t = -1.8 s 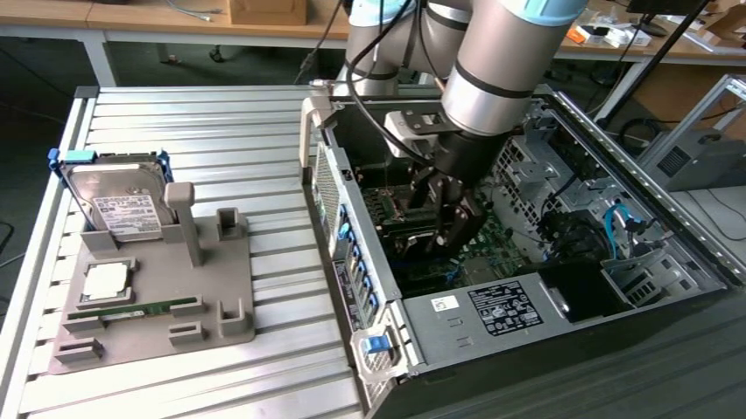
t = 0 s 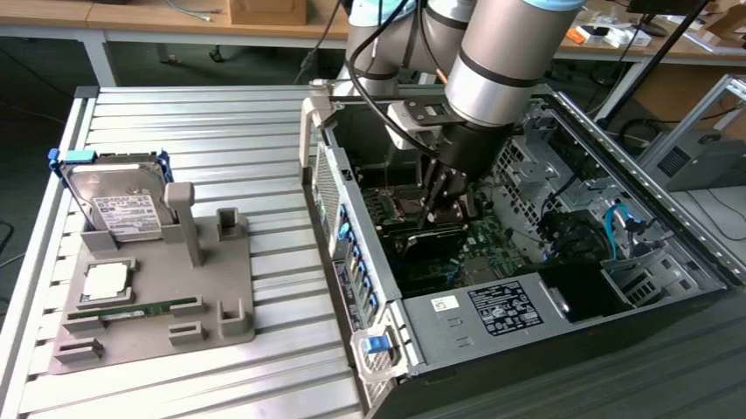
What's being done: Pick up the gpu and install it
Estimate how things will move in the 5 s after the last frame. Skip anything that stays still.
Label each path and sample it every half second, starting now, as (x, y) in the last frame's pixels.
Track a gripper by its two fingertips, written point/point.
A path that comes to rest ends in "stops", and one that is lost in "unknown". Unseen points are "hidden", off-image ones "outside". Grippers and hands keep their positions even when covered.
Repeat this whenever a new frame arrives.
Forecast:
gripper: (421, 222)/(424, 228) (423, 225)/(424, 225) (425, 225)/(425, 225) (433, 224)/(433, 225) (445, 223)/(445, 223) (448, 222)/(448, 223) (456, 221)/(456, 222) (465, 220)/(465, 221) (474, 219)/(474, 220) (480, 219)/(481, 219) (480, 219)/(481, 219)

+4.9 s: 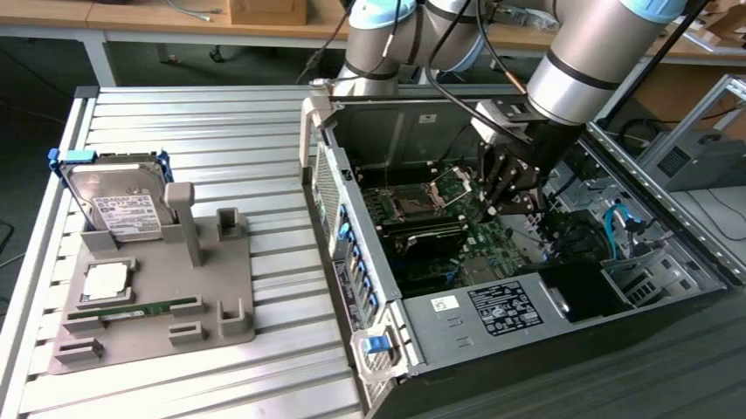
gripper: (480, 219)/(481, 219) (480, 219)/(481, 219) (480, 219)/(481, 219) (472, 220)/(472, 221) (461, 224)/(462, 224) (446, 228)/(446, 228) (433, 230)/(433, 231) (421, 231)/(421, 231) (411, 231)/(411, 231) (400, 232)/(401, 232) (398, 233)/(398, 233)

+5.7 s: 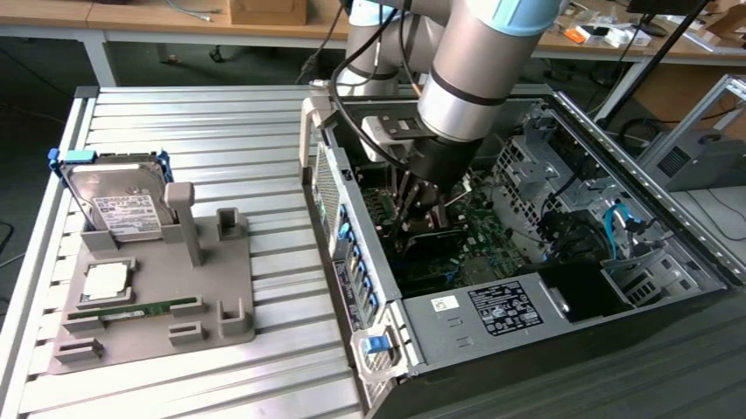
gripper: (397, 234)/(397, 234) (397, 235)/(397, 235) (391, 236)/(391, 236) (383, 237)/(383, 237) (383, 238)/(383, 238) (382, 239)/(383, 239) (378, 241)/(378, 241) (377, 241)/(377, 241) (379, 239)/(379, 239) (384, 233)/(384, 234) (387, 224)/(387, 224)

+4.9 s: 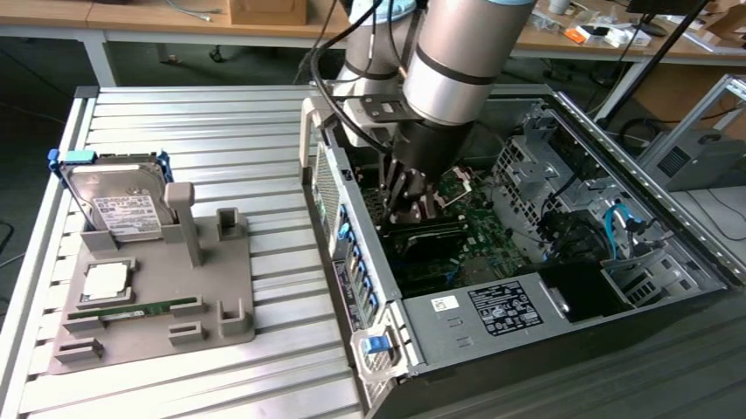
gripper: (387, 225)/(387, 225) (389, 224)/(389, 224) (397, 223)/(397, 224) (402, 222)/(402, 222) (400, 220)/(400, 220) (399, 222)/(399, 222) (399, 223)/(399, 223) (398, 225)/(398, 226) (398, 229)/(398, 229) stops

